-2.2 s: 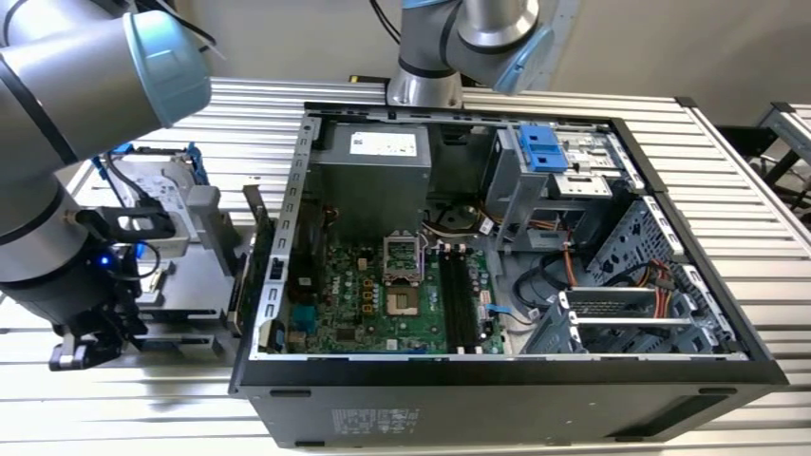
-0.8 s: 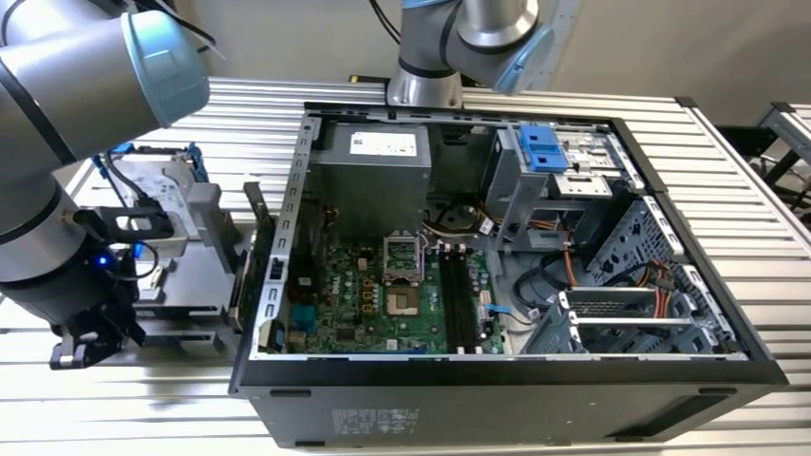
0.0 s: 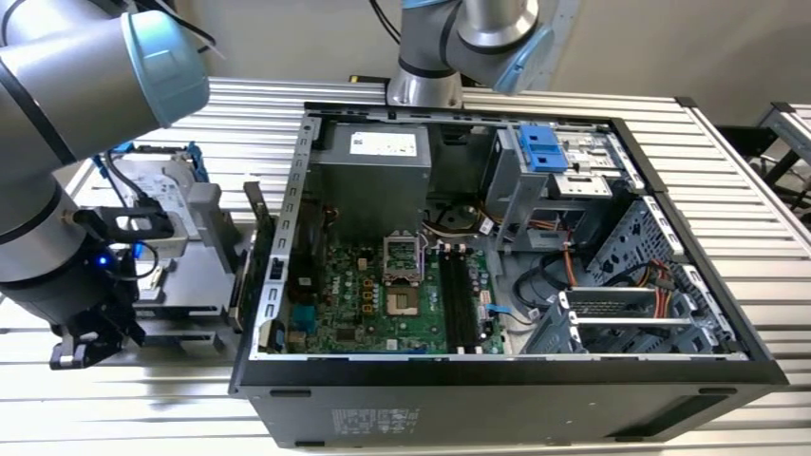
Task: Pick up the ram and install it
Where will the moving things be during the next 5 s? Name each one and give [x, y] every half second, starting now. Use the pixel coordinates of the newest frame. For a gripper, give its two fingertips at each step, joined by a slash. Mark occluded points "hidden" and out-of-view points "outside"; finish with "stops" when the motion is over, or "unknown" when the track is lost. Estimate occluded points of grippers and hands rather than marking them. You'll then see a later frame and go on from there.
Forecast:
RAM stick: [151, 342] [150, 341] [149, 340] [147, 338] [145, 337] [145, 336] [144, 336] [144, 335] [144, 334] [143, 334] [139, 330]

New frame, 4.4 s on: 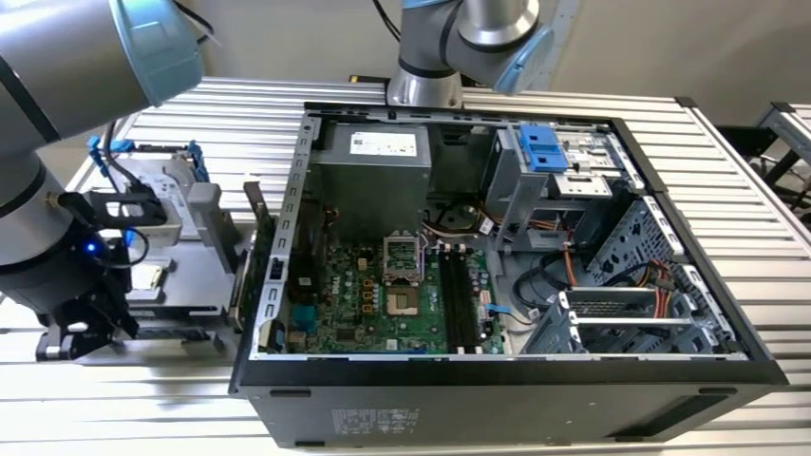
RAM stick: [143, 334] [140, 330] [138, 328] [136, 326] [135, 325] [133, 323] [132, 321] [130, 320] [128, 318] stops
gripper: [126, 332]/[126, 332] [123, 330]/[123, 330] [121, 327]/[121, 327] [120, 325]/[120, 325] [119, 324]/[119, 324] [117, 322]/[117, 322] [115, 320]/[115, 320] [113, 318]/[113, 318] [111, 316]/[111, 316] stops

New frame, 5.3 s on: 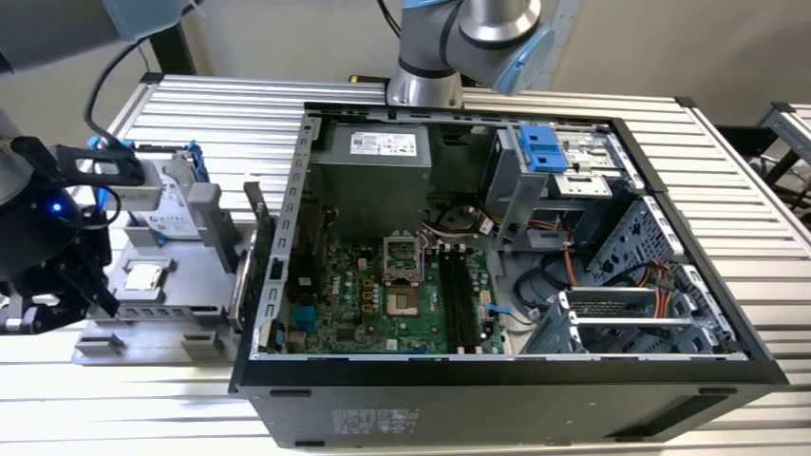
RAM stick: [123, 313] [121, 310] [119, 307] [117, 304] [114, 302] [112, 299] [110, 296] [107, 293] [105, 291] [103, 288] [101, 286]
gripper: [106, 310]/[106, 310] [103, 307]/[103, 307] [101, 305]/[101, 305] [98, 302]/[98, 302] [95, 299]/[95, 299] [93, 296]/[93, 296] [90, 293]/[90, 293] [87, 290]/[87, 290] [84, 287]/[84, 287] stops

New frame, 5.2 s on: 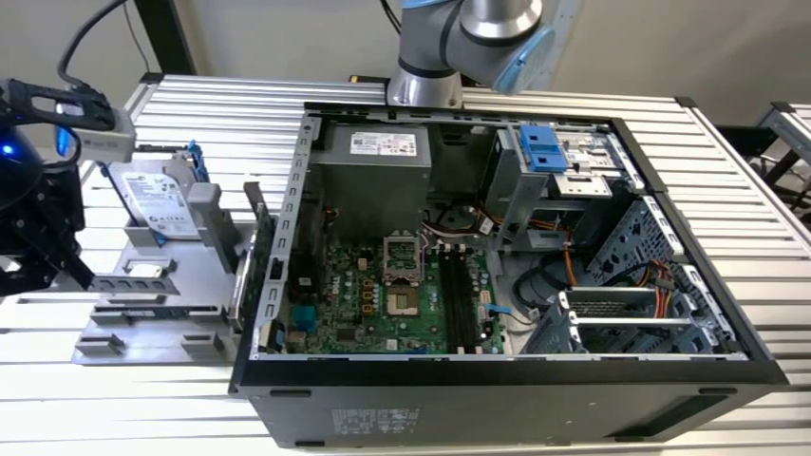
RAM stick: [100, 285] [97, 281] [94, 278] [90, 274] [87, 270] [83, 265] [79, 261] [76, 257] [71, 252] [65, 246] [60, 240]
gripper: [80, 281]/[80, 281] [76, 278]/[76, 278] [73, 274]/[73, 274] [69, 270]/[69, 270] [66, 266]/[66, 266] [61, 262]/[61, 262] [58, 258]/[58, 258] [54, 253]/[54, 253] [49, 247]/[49, 247] [45, 242]/[45, 242] [40, 236]/[40, 236]

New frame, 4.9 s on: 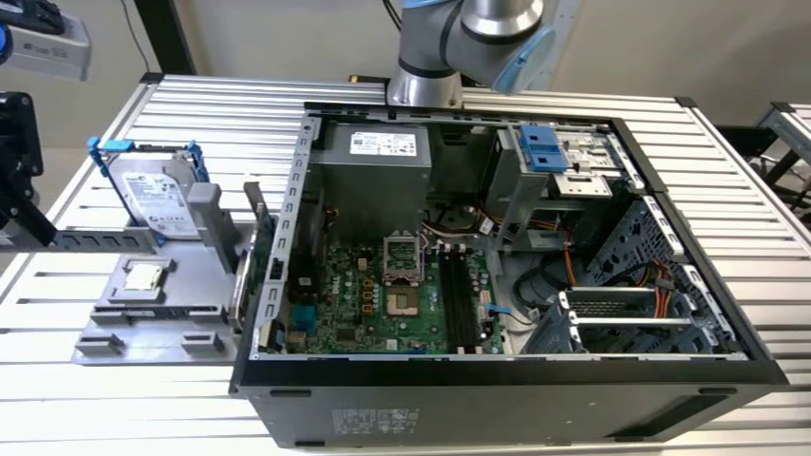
RAM stick: [61, 241] [56, 236] [51, 231] [49, 229] [48, 228] [48, 228] [56, 228] [65, 228] [75, 228] [85, 228] [95, 228]
gripper: [41, 237]/[41, 237] [35, 231]/[35, 231] [32, 227]/[32, 227] [29, 223]/[29, 223] [28, 223]/[28, 223] [28, 223]/[28, 223] [35, 223]/[35, 223] [44, 223]/[44, 223] [49, 224]/[49, 224] [60, 224]/[60, 224] [73, 224]/[73, 224]

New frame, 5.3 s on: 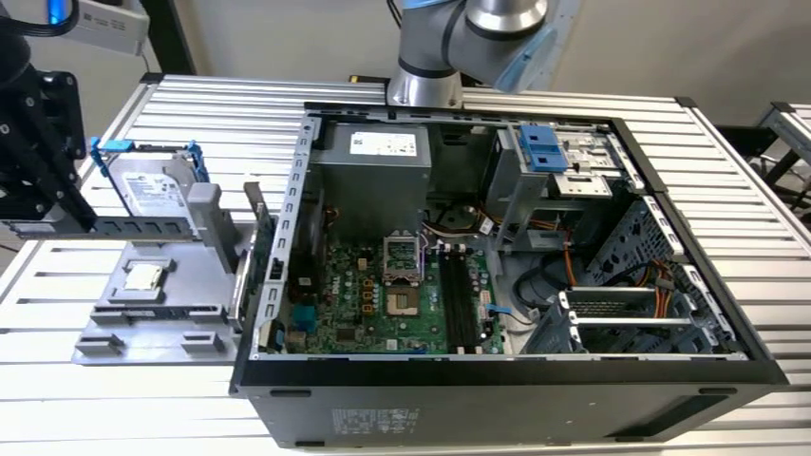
RAM stick: [101, 228] [115, 228] [128, 228] [146, 229] [160, 229] [172, 229] [185, 229] [198, 229] [211, 230] [225, 230] [238, 230]
gripper: [81, 224]/[81, 224] [95, 224]/[95, 224] [110, 224]/[110, 224] [128, 224]/[128, 224] [143, 225]/[143, 225] [155, 225]/[155, 225] [168, 225]/[168, 225] [181, 225]/[181, 225] [197, 225]/[197, 225] [212, 225]/[212, 225] [226, 226]/[226, 226]

